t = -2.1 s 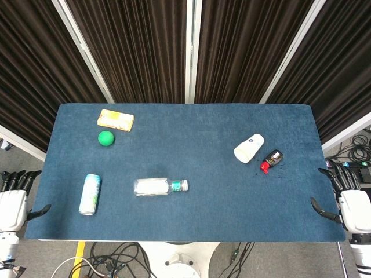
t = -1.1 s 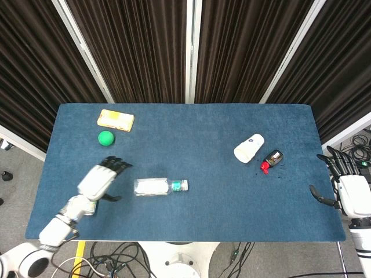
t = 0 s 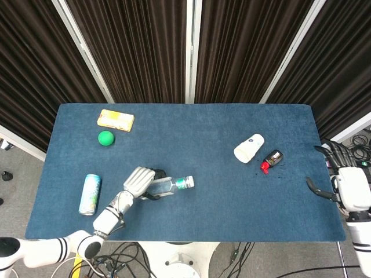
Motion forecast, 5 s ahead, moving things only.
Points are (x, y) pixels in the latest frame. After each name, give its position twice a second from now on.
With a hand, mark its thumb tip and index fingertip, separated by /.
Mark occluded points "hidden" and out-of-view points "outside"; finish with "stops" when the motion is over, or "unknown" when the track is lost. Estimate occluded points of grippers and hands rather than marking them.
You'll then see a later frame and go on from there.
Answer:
clear plastic bottle with green label: (163, 187) (175, 184) (182, 186) (183, 187) (183, 187) (184, 187) stops
white bottle cap: (190, 182) (198, 175) (204, 179) (204, 178) (206, 178) (206, 179) (206, 181) (208, 183) stops
left robot hand: (159, 197)/(166, 174) (174, 196)/(176, 171) (181, 199)/(184, 174) (182, 199)/(184, 175) (183, 199)/(185, 175) (184, 199)/(185, 175) stops
right robot hand: (307, 178)/(314, 147) (243, 186)/(241, 153) (212, 192)/(206, 163) (217, 196)/(211, 168) (219, 198)/(212, 170) (218, 199)/(211, 171) (214, 202)/(207, 173) (212, 204)/(204, 176) (211, 205)/(204, 176) (213, 201)/(206, 172) (213, 204)/(206, 175)

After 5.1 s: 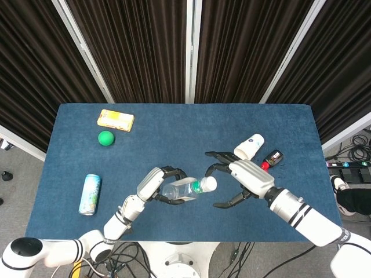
white bottle cap: (210, 184) (212, 184) (211, 184) (211, 184) (212, 184) (211, 183) (210, 181) (209, 181) (209, 180) (208, 177) (216, 171)
left robot hand: (184, 201)/(187, 177) (184, 201)/(187, 177) (184, 201)/(187, 178) (184, 201)/(187, 178) (184, 201)/(187, 178) (184, 201)/(187, 177) (183, 200)/(186, 177) (183, 200)/(185, 177) (183, 200)/(185, 176) (182, 200)/(183, 176) (177, 199)/(179, 175)
right robot hand: (213, 205)/(206, 176) (212, 209)/(205, 179) (213, 207)/(205, 177) (214, 205)/(207, 176) (214, 206)/(206, 177) (215, 201)/(205, 173) (216, 192)/(205, 170) (214, 190)/(205, 172) (212, 188)/(205, 172) (211, 184)/(205, 169) (218, 179)/(213, 164)

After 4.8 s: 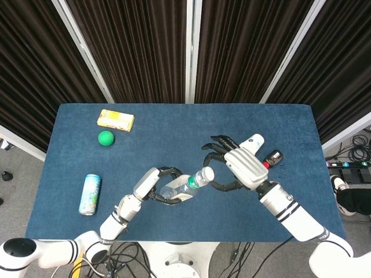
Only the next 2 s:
clear plastic bottle with green label: (184, 186) (174, 184) (166, 185) (162, 185) (162, 185)
white bottle cap: (208, 174) (228, 167) (239, 169) (235, 175) (227, 178)
left robot hand: (181, 200)/(183, 175) (170, 196)/(173, 173) (160, 196)/(167, 171) (136, 191)/(141, 159) (93, 189)/(94, 152)
right robot hand: (210, 182)/(205, 167) (230, 174)/(225, 159) (240, 176)/(237, 162) (237, 182)/(234, 169) (238, 180)/(233, 160)

